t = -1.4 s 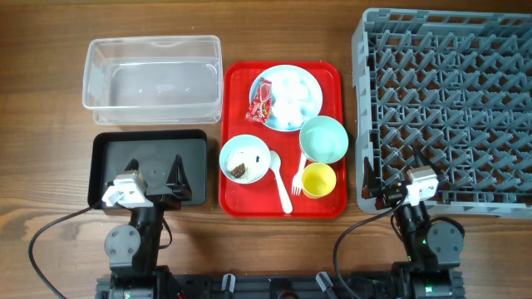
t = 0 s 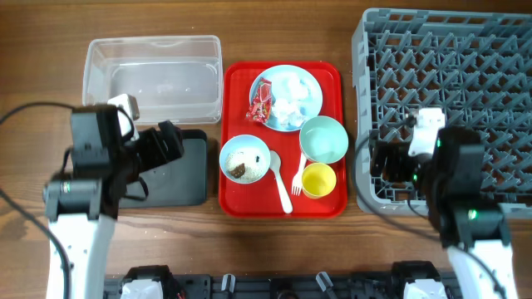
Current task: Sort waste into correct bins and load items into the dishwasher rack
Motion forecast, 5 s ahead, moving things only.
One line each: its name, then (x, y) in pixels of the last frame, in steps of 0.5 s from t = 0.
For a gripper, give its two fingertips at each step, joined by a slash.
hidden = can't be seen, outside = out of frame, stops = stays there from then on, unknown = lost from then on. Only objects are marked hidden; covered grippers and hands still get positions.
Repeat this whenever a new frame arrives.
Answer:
large crumpled white napkin: (287, 112) (287, 112) (287, 112) (287, 112) (287, 112) (294, 111) (301, 110) (223, 61) (177, 49) (180, 91) (180, 91)
robot's left gripper: (139, 147)/(180, 133) (147, 125)/(186, 110) (211, 61)/(253, 65) (264, 83)/(300, 91) (274, 104)/(298, 109) (284, 112)/(306, 118) (293, 114)/(293, 114) (225, 41)/(225, 41) (172, 60)/(188, 56) (255, 49)/(290, 54) (288, 78)/(319, 86)

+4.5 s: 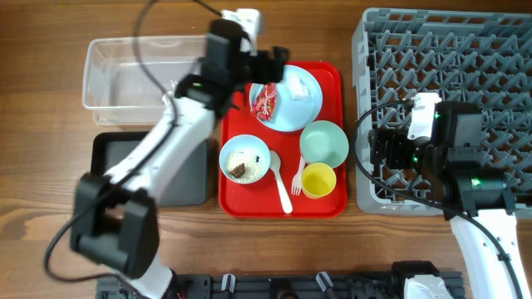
small crumpled white napkin: (297, 86) hidden hidden hidden hidden (244, 62) hidden (186, 66) stops
robot's left gripper: (255, 49)/(290, 54) (288, 78)/(319, 86) (289, 88)/(314, 94) (302, 92)/(302, 92) (282, 82)/(282, 82) (199, 72)/(199, 72) (182, 70)/(222, 65) (255, 76)/(292, 88) (255, 91)/(290, 102) (260, 99)/(287, 108) (275, 101)/(275, 101)

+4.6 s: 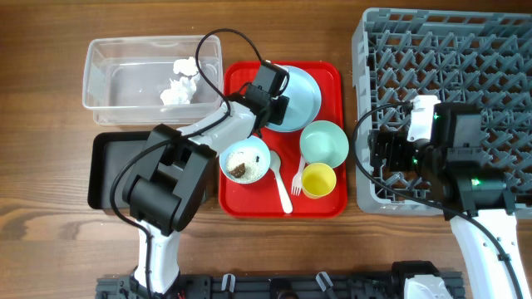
red wrapper: hidden hidden hidden (185, 80) (162, 71) stops
yellow cup: (318, 180) (318, 180) (318, 180) (318, 180) (318, 180) (318, 180) (315, 182) (311, 184) (308, 145) (305, 100) (308, 88)
robot's left gripper: (266, 100)/(282, 106) (273, 91)/(273, 91) (185, 66)/(185, 66) (160, 89)/(181, 65) (184, 74)/(221, 56) (260, 128)/(298, 134) (289, 165)/(315, 175) (301, 178)/(301, 178) (279, 103)/(279, 103) (285, 88)/(285, 88) (297, 97)/(297, 97)
robot's right gripper: (370, 139)/(414, 138) (370, 139)/(413, 139) (370, 139)/(413, 139) (370, 139)/(413, 139) (370, 138)/(413, 139) (393, 140)/(436, 158) (397, 142)/(440, 162) (397, 145)/(440, 164) (372, 128)/(414, 135) (321, 130)/(342, 113) (318, 117)/(322, 86)

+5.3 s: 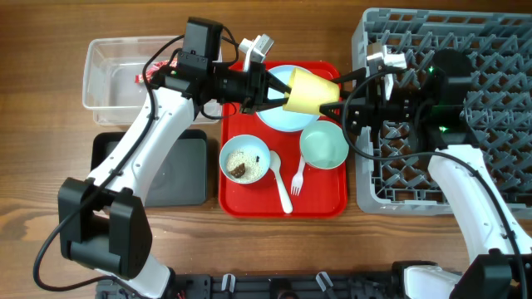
yellow cup: (311, 92) (308, 94) (321, 91) (373, 97) (492, 121) (518, 151) (510, 162) stops
robot's left gripper: (298, 98)/(298, 98) (297, 98)/(298, 96) (269, 105)/(287, 96) (183, 93)/(208, 81) (168, 92)/(194, 79) (168, 92)/(194, 79) (167, 93)/(195, 79) (163, 104)/(194, 88) stops
robot's right gripper: (321, 108)/(323, 87) (321, 107)/(322, 89) (320, 100)/(328, 91) (368, 76)/(391, 79) (513, 102)/outside (524, 141)/outside (504, 135)/outside (414, 67)/(449, 74) (327, 114)/(360, 108) (322, 133)/(349, 131) (323, 139)/(346, 137)

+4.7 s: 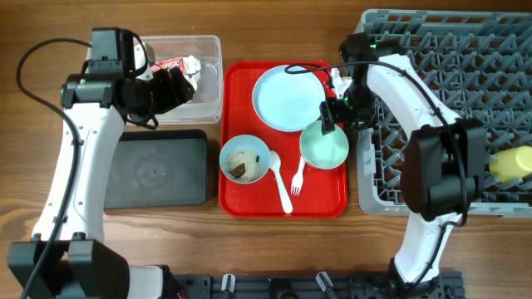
mint green bowl: (324, 145) (324, 145) (316, 137) (395, 61) hidden hidden hidden (488, 63) (484, 64) stops
robot's right gripper: (325, 133)/(349, 131) (328, 141)/(347, 140) (339, 137)/(339, 137) (414, 62)/(414, 62) outside outside (524, 54)/(524, 54) (480, 66)/(505, 63) (391, 39)/(421, 33) (310, 79)/(333, 78) (314, 102)/(324, 104)

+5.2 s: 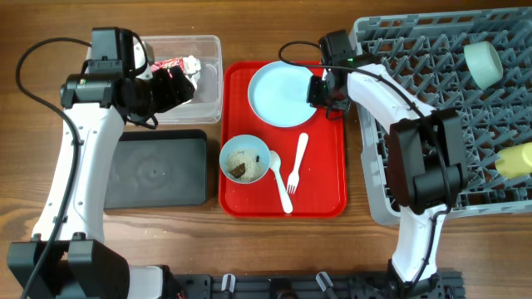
light blue plate: (284, 94) (294, 77) (304, 61) (331, 45) (427, 32) (456, 44) hidden (452, 58) stops
robot's right gripper: (315, 101)/(322, 103) (319, 104)/(320, 104) (319, 104)/(319, 104) (383, 23)/(383, 23) outside (503, 28)/(503, 27) (494, 34)/(494, 34) (452, 33)/(495, 28) (357, 81)/(386, 80) (296, 137)/(325, 140) (293, 160)/(318, 164)

